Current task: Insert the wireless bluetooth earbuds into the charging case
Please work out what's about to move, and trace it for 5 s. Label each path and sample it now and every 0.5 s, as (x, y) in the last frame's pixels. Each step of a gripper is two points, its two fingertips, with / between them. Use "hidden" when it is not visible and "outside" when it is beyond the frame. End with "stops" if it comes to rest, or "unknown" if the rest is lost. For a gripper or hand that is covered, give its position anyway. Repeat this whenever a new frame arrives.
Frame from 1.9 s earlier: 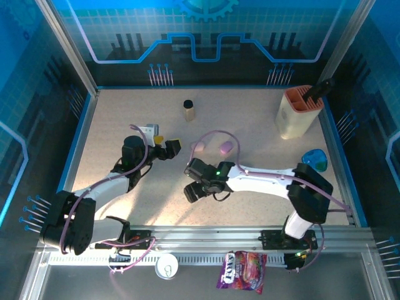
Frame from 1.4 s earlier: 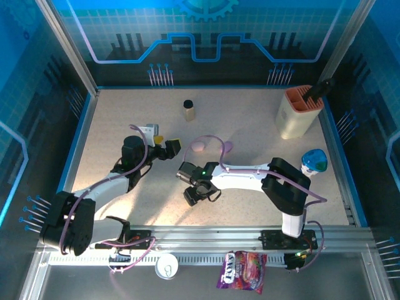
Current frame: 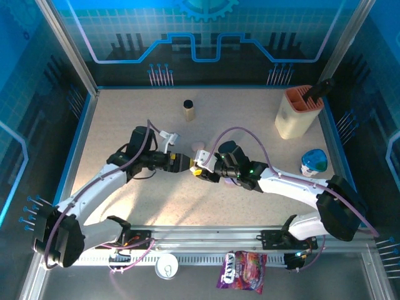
robot's left gripper: (185, 162)/(194, 164) (192, 168)/(196, 169) (194, 167)/(195, 167) (197, 165)/(198, 167) (200, 163)/(201, 166) (202, 161)/(203, 169) (204, 159)/(204, 166) (204, 162)/(205, 165) (203, 165)/(204, 168) (199, 168)/(199, 172) (196, 169)/(197, 172)
robot's right gripper: (196, 170)/(199, 162) (195, 168)/(197, 159) (195, 171)/(199, 156) (205, 160)/(208, 147) (205, 160)/(205, 154) (207, 157)/(207, 155) (206, 158)/(206, 156) (205, 159)/(207, 149) (206, 152)/(212, 140) (213, 148)/(222, 145) (206, 163)/(214, 160)

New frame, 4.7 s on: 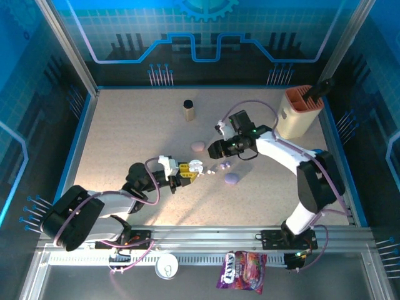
white charging case: (196, 166) (195, 166) (195, 166) (195, 166) (195, 166) (195, 166) (195, 166) (196, 166) (195, 163) (195, 158) (193, 156)
robot's left gripper: (196, 169)/(197, 173) (196, 168)/(197, 172) (196, 169)/(197, 172) (196, 169)/(197, 172) (196, 169)/(197, 172) (196, 169)/(197, 172) (197, 169)/(197, 172) (197, 170)/(198, 173) (196, 167)/(197, 170) (195, 161)/(197, 163) (194, 159)/(195, 161)
robot's right gripper: (210, 154)/(218, 152) (207, 167)/(214, 164) (206, 171)/(212, 167) (207, 171)/(211, 168) (208, 172)/(212, 169) (208, 175)/(212, 172) (208, 176)/(212, 173) (208, 176)/(210, 175) (216, 164)/(218, 163) (206, 146)/(208, 144) (197, 152)/(198, 150)

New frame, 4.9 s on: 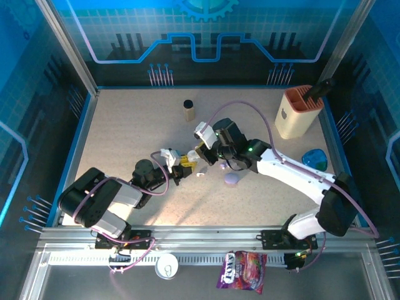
white charging case: (194, 156) (192, 155) (192, 155) (189, 153) (185, 149) (181, 145) (161, 139) (145, 139) stops
white earbud: hidden hidden hidden hidden hidden (183, 144) (163, 137) (147, 137) stops
robot's left gripper: (194, 160)/(196, 162) (193, 159)/(195, 161) (193, 159)/(195, 161) (193, 158)/(195, 160) (194, 158)/(195, 160) (183, 148)/(185, 150) (163, 142)/(166, 143) (147, 142)/(150, 142) stops
robot's right gripper: (198, 149)/(199, 148) (195, 154)/(196, 152) (194, 156)/(195, 153) (194, 157)/(201, 148) (196, 153)/(203, 147) (201, 150)/(210, 145) (197, 171)/(204, 166) (197, 177)/(202, 170) (196, 178)/(200, 172) (198, 177)/(200, 174) (199, 172)/(201, 169)

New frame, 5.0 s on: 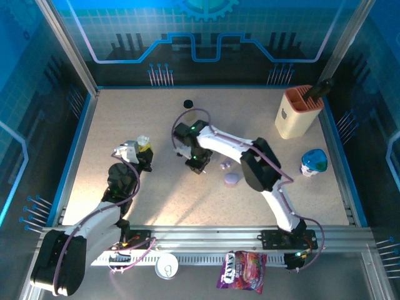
white charging case: (143, 141) (165, 143) (178, 145) (186, 145) (186, 144) (186, 144) (187, 146) (189, 148) (189, 151) (196, 160) (196, 163)
white earbud: (145, 140) (167, 142) (180, 145) (188, 146) (188, 146) hidden hidden (191, 149) hidden hidden hidden
white earbud: (202, 171) hidden hidden hidden hidden hidden hidden (189, 146) hidden hidden hidden
robot's left gripper: (145, 144)/(148, 145) (166, 146)/(169, 147) (186, 151)/(188, 153) (189, 148)/(191, 150) (188, 147)/(190, 149) (188, 147)/(190, 150) (189, 148)/(191, 151) (190, 151)/(192, 153) (189, 153)/(191, 155) (197, 161)/(197, 164) (198, 165)/(198, 169)
robot's right gripper: (199, 172)/(201, 169) (195, 141)/(197, 140) (187, 139)/(189, 137) (185, 141)/(187, 140) (184, 144)/(186, 143) (182, 147)/(186, 142) (182, 144)/(188, 138) (183, 142)/(187, 139) (187, 149)/(190, 146) (197, 165)/(199, 154) (198, 163)/(198, 160)

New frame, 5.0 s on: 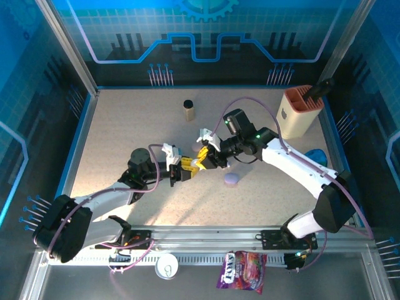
white charging case: (196, 163) (217, 159) (238, 154) (245, 155) hidden hidden hidden hidden (246, 155) hidden hidden
lavender charging case: (231, 179) (231, 179) (231, 179) (231, 179) (231, 179) (231, 179) (231, 179) (231, 169) (231, 154) (227, 149) (226, 148)
robot's left gripper: (198, 165)/(198, 169) (195, 153)/(200, 170) (202, 154)/(211, 173) (217, 157)/(224, 178) (206, 163)/(214, 181) (195, 164)/(205, 181) (194, 164)/(205, 181) (195, 159)/(206, 175) (203, 150)/(215, 164) (219, 148)/(229, 157) (225, 147)/(228, 150)
robot's right gripper: (198, 163)/(198, 160) (212, 148)/(214, 146) (243, 147)/(246, 148) (245, 147)/(255, 150) (230, 161)/(243, 156) (223, 182)/(232, 169) (227, 183)/(232, 174) (225, 172)/(231, 167) (229, 148)/(235, 150) (228, 143)/(232, 147) (225, 143)/(228, 147)

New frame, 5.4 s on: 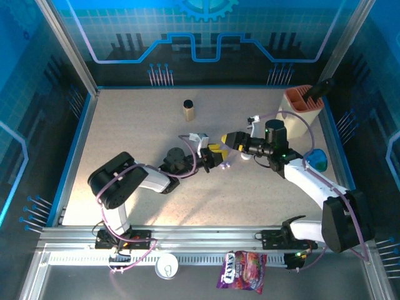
lavender charging case: (225, 148) (223, 150) (221, 144) (219, 139) (218, 134) (216, 132) (216, 132) (217, 133) (218, 136) (218, 141) (216, 149)
robot's left gripper: (224, 148)/(227, 151) (222, 151)/(222, 153) (219, 144)/(221, 150) (211, 129)/(221, 146) (214, 128)/(223, 144) (217, 129)/(223, 141) (218, 130)/(223, 140) (219, 132)/(223, 139) (220, 134)/(223, 141) (220, 142)/(222, 149) (219, 149)/(220, 157)
robot's right gripper: (223, 139)/(230, 141) (223, 149)/(224, 147) (224, 142)/(224, 142) (227, 135)/(228, 137) (224, 133)/(224, 136) (223, 130)/(223, 133) (223, 131)/(223, 134) (223, 132)/(223, 134) (223, 130)/(223, 137) (237, 130)/(243, 136) (221, 156)/(232, 137)

